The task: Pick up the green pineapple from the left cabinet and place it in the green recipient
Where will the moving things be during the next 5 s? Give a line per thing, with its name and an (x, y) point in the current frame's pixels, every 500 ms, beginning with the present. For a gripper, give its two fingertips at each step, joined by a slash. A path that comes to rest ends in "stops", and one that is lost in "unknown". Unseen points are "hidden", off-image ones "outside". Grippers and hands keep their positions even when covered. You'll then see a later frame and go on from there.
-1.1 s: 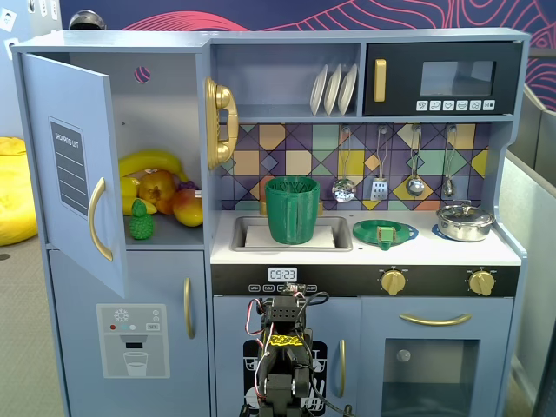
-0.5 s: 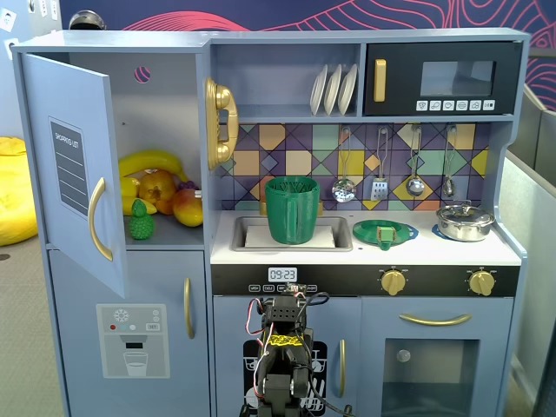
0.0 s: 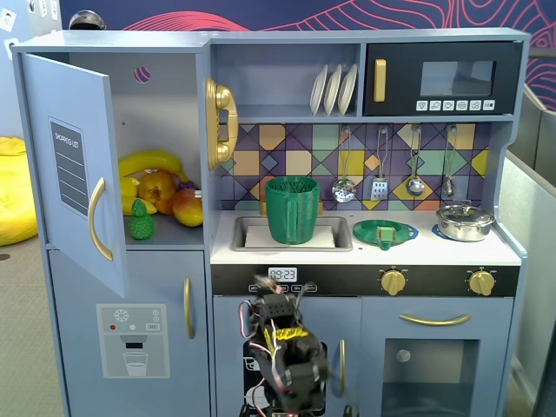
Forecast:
green toy pineapple: (141, 221) (141, 221) (141, 221) (141, 221) (141, 221) (139, 221) (139, 220) (142, 218) (146, 214) (162, 207) hidden
gripper: (265, 355)/(265, 355) (208, 256)/(219, 252) (176, 220)/(192, 214) (165, 217)/(186, 210) (154, 207)/(179, 199) (144, 211)/(169, 203) (140, 212)/(165, 203) (138, 210)/(146, 207) (138, 206)/(144, 200) (170, 186)/(177, 179) (285, 172)/(293, 170)

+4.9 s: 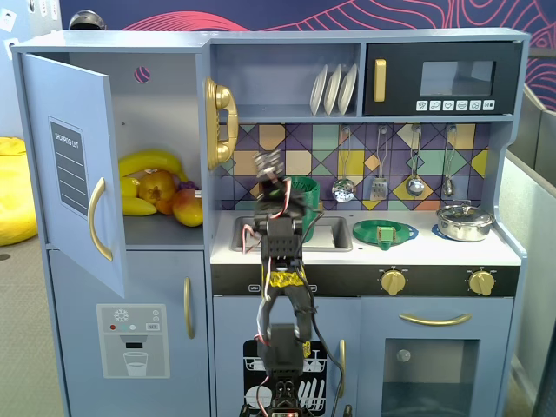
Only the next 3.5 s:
gripper: (266, 180)/(275, 178) (303, 151)/(311, 150) (301, 148)/(313, 148) (296, 148)/(321, 149) (287, 189)/(302, 189) (288, 319)/(288, 320) (288, 362)/(288, 363) (289, 364)/(295, 365)

